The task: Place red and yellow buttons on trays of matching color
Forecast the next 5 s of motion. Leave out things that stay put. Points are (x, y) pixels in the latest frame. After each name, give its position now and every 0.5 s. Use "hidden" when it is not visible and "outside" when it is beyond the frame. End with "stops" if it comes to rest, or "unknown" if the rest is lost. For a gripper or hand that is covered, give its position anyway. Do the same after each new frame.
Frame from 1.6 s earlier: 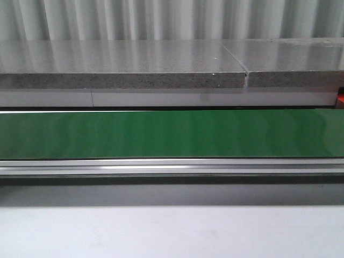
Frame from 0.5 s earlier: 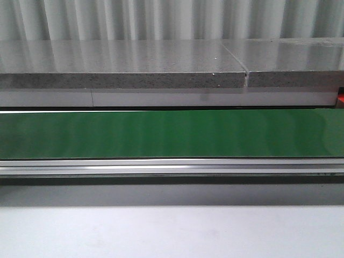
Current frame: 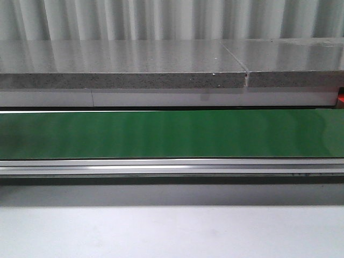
red mushroom push button: hidden (0, 114) (8, 114) (23, 114) (45, 114) (66, 113) (88, 113) (110, 113) (132, 113) (152, 113) (173, 112)

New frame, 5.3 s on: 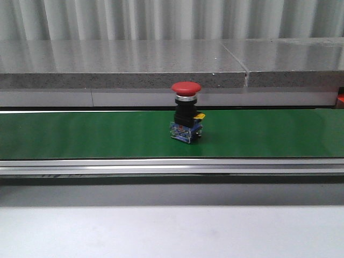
red mushroom push button: (187, 112) (209, 112) (231, 112) (252, 112) (274, 111) (296, 111) (319, 111) (341, 111) hidden hidden hidden
yellow mushroom push button: hidden hidden hidden (3, 117) (17, 116) (37, 116) (59, 115) (81, 115) (102, 115) (124, 115) (146, 114)

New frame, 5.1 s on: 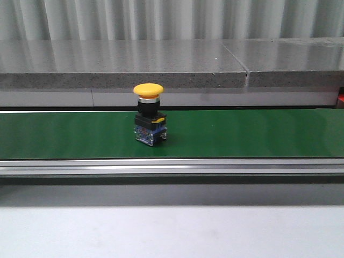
yellow mushroom push button: (150, 114) (173, 114) (196, 114) (217, 114) (239, 114) (261, 113) (284, 113) (308, 113) hidden hidden hidden

